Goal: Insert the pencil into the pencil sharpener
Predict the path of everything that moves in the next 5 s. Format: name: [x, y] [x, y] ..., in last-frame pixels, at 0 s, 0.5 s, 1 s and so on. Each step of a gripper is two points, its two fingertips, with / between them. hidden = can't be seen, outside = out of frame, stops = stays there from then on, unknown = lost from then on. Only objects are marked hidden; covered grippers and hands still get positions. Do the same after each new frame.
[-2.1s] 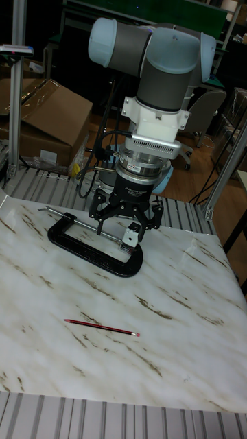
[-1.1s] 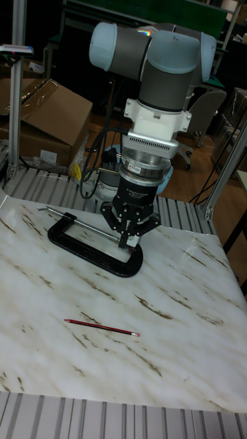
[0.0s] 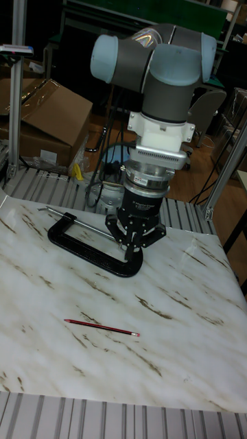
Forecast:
black two-finger gripper: [127, 259]/[130, 260] [131, 262]/[134, 262] [127, 264]/[130, 264] [124, 264]/[128, 264] [124, 265]/[127, 265] [119, 274]/[123, 272] [112, 294]/[122, 285] [110, 312]/[123, 300] [113, 326]/[123, 312] [115, 337]/[124, 322] [117, 345]/[124, 326]

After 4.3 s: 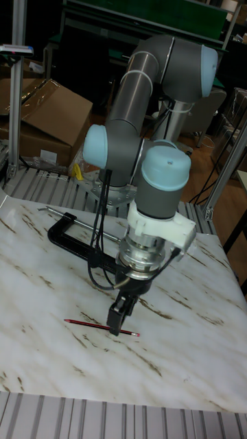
red pencil: [102, 328] [102, 328] [102, 328] [102, 328] [102, 328] [102, 328] [102, 327] [103, 325] [103, 323] [103, 321] [103, 318]
black two-finger gripper: [114, 334]/[124, 320] [116, 342]/[124, 324] [118, 349]/[124, 329] [118, 347]/[123, 327] [118, 344]/[124, 324] [119, 343]/[124, 324] [120, 342]/[125, 324] [120, 340]/[124, 327] [120, 337]/[124, 329] [121, 336]/[123, 332] [113, 336]/[117, 334]

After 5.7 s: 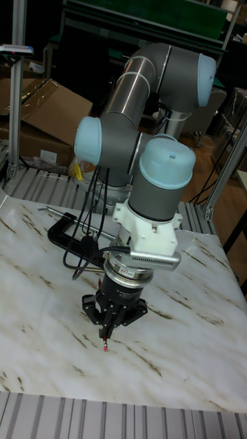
red pencil: [103, 314] [105, 305] [107, 295] [109, 285] [113, 263] [115, 257] [116, 250] [116, 252] [115, 259] [116, 267] [120, 275]
black two-finger gripper: [101, 338]/[108, 338] [102, 326]/[108, 326] [102, 314]/[108, 315] [103, 303]/[108, 304] [107, 278]/[113, 279] [109, 271]/[114, 272] [110, 263]/[116, 264] [110, 265]/[116, 266] [109, 273]/[115, 274] [109, 281]/[115, 282] [114, 289]/[120, 290]

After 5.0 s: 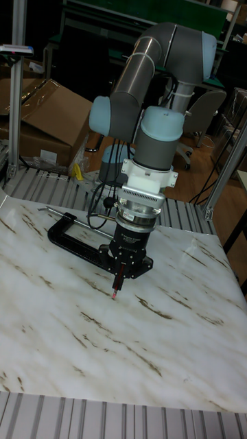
red pencil: [120, 275] [119, 269] [119, 265] [120, 262] [122, 254] [122, 253] [125, 258] [125, 258] [125, 257] [125, 257] [126, 256]
black two-finger gripper: [114, 289]/[120, 290] [113, 283]/[118, 284] [112, 279]/[118, 280] [113, 275]/[119, 276] [116, 267]/[121, 268] [116, 265]/[121, 267] [118, 270]/[123, 272] [119, 270]/[124, 271] [119, 270]/[124, 271] [119, 270]/[124, 271] [120, 268]/[125, 269]

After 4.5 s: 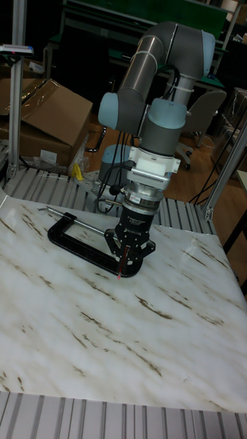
red pencil: [125, 257] [126, 256] [127, 254] [127, 253] [127, 252] [128, 251] [128, 251] [127, 250] stops
black two-finger gripper: [119, 270]/[124, 271] [120, 268]/[125, 269] [120, 266]/[126, 267] [121, 265]/[126, 266] [121, 264]/[126, 265] [122, 264]/[127, 265] [121, 263]/[126, 264] [121, 262]/[126, 263] [122, 262]/[127, 263] stops

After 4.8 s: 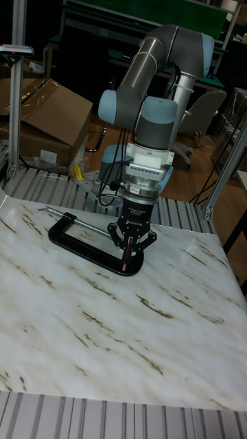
red pencil: [129, 250] [129, 248] [129, 246] [128, 245] [127, 243] [127, 241] stops
white and black pencil sharpener: [132, 237] [132, 235] [132, 234] [132, 233] [132, 232] [132, 230] stops
black two-finger gripper: [123, 262]/[129, 263] [124, 260]/[129, 261] [124, 258]/[129, 259] [122, 257]/[127, 258] [121, 255]/[126, 256] [121, 253]/[126, 254] [121, 253]/[126, 254] [121, 253]/[126, 254] [121, 251]/[129, 253] [120, 246]/[133, 249] [122, 243]/[131, 245]

